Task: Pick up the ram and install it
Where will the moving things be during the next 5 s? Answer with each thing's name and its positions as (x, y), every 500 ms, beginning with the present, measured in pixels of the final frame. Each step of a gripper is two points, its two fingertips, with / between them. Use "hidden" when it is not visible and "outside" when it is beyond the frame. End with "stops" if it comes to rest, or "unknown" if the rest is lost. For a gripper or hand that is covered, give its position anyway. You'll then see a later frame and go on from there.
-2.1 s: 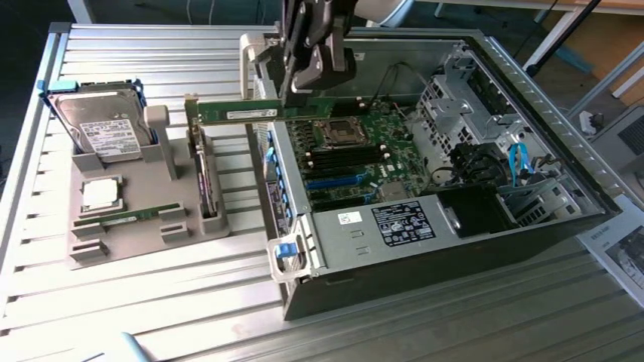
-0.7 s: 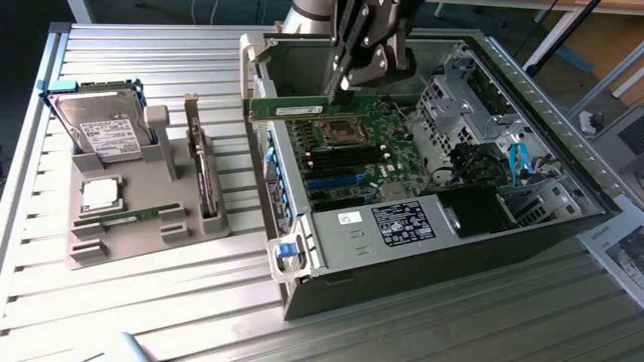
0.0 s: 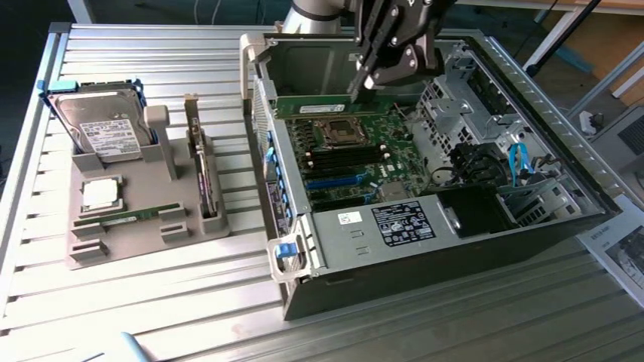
green RAM stick: (337, 105) (352, 104) (367, 103) (382, 102) (398, 101) (411, 100) (420, 100) (422, 100) stops
black robot gripper: (363, 102)/(362, 98) (378, 101)/(377, 97) (393, 100)/(392, 96) (409, 100)/(407, 96) (425, 99)/(423, 95) (438, 98)/(436, 94) (446, 98)/(444, 94) (448, 98)/(446, 94) stops

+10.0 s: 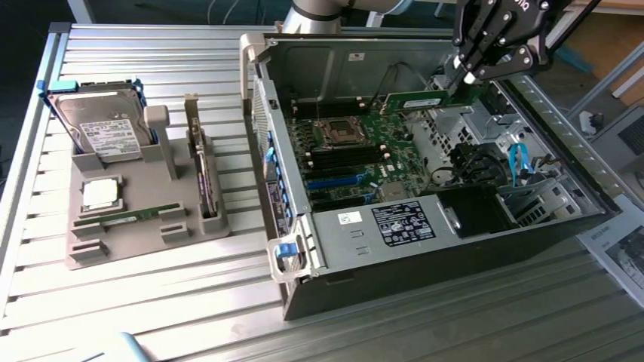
green RAM stick: (433, 100) (428, 95) (424, 91) (421, 91) (418, 91) (415, 95) (412, 100) (409, 106) (407, 111) stops
black robot gripper: (457, 97)/(455, 93) (452, 91)/(450, 87) (448, 88)/(446, 84) (444, 88)/(442, 84) (440, 88)/(438, 84) (437, 92)/(435, 88) (434, 98)/(432, 94) (430, 104)/(428, 100) (427, 109)/(425, 105) stops

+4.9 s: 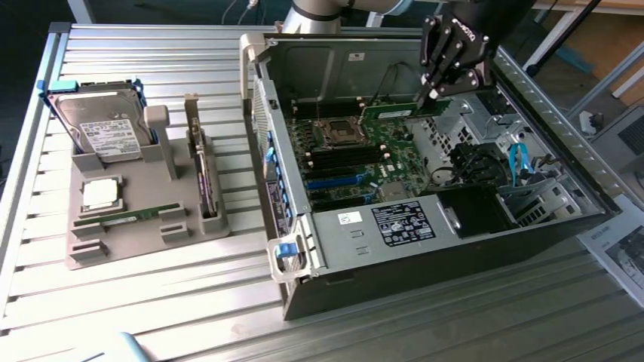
green RAM stick: (404, 111) (401, 104) (396, 99) (394, 97) (393, 96) (392, 97) (392, 99) (391, 101) (390, 102) (389, 103) (387, 108)
black robot gripper: (425, 109)/(423, 105) (421, 102)/(419, 98) (416, 97)/(414, 93) (415, 95)/(413, 90) (413, 94)/(411, 90) (413, 95)/(411, 91) (412, 97)/(410, 93) (411, 99)/(409, 95) (410, 100)/(408, 96) (410, 101)/(408, 97) (407, 106)/(405, 102)

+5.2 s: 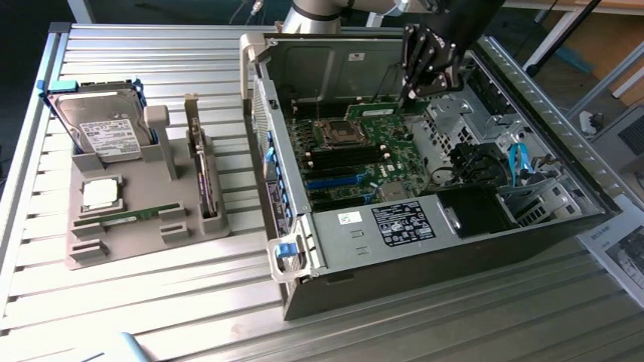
green RAM stick: (386, 110) (384, 115) (382, 121) (378, 129) (374, 138) (373, 141) (372, 143) (370, 146) (369, 147) (367, 148) (361, 149)
black robot gripper: (406, 108)/(404, 104) (403, 113)/(401, 109) (400, 119)/(398, 115) (396, 127)/(394, 123) (391, 136)/(389, 132) (390, 139)/(388, 135) (388, 141)/(386, 137) (386, 144)/(384, 140) (385, 145)/(383, 141) (383, 146)/(381, 142) (377, 147)/(375, 143)

